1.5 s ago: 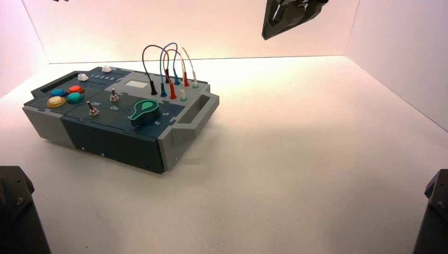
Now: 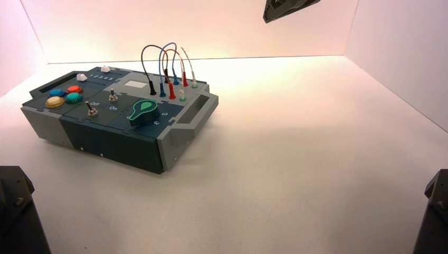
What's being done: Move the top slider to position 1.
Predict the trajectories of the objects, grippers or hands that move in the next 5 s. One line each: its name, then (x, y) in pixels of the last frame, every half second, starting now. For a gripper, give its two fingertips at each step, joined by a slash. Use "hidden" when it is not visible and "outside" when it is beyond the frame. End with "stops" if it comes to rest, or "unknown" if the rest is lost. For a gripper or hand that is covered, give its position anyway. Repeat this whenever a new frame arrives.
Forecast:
white slider knob: (106, 69) (106, 69) (106, 69) (106, 69) (106, 69) (106, 69) (110, 69) (117, 70) stops
robot's left gripper: outside (38, 14)/(68, 15) (69, 31)/(93, 32) (95, 46)/(96, 46) (101, 59)/(101, 59) (94, 62)/(94, 63) (101, 66)/(101, 66) (108, 62)/(108, 62) (107, 49)/(107, 49) (127, 51)/(127, 51) (128, 61)/(128, 61)
robot's right gripper: (266, 15)/(281, 11) (266, 15)/(281, 11) (266, 15)/(281, 11) (267, 12)/(282, 8) (268, 10)/(283, 6) (272, 1)/outside stops

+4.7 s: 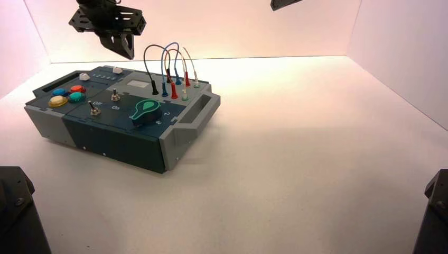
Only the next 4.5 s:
white slider knob: (117, 70) (117, 70) (115, 69) (106, 69) (101, 68) stops
robot's left gripper: (127, 53)/(127, 53) (125, 62)/(125, 62) (115, 67)/(115, 67) (98, 67)/(98, 67) (95, 65)/(95, 65) (77, 23)/(77, 23) outside outside outside outside
robot's right gripper: (275, 1)/outside (275, 1)/outside (275, 1)/outside (275, 1)/outside (276, 1)/outside (276, 1)/outside (273, 2)/outside (272, 2)/outside (275, 11)/(297, 5) (276, 14)/(297, 8)

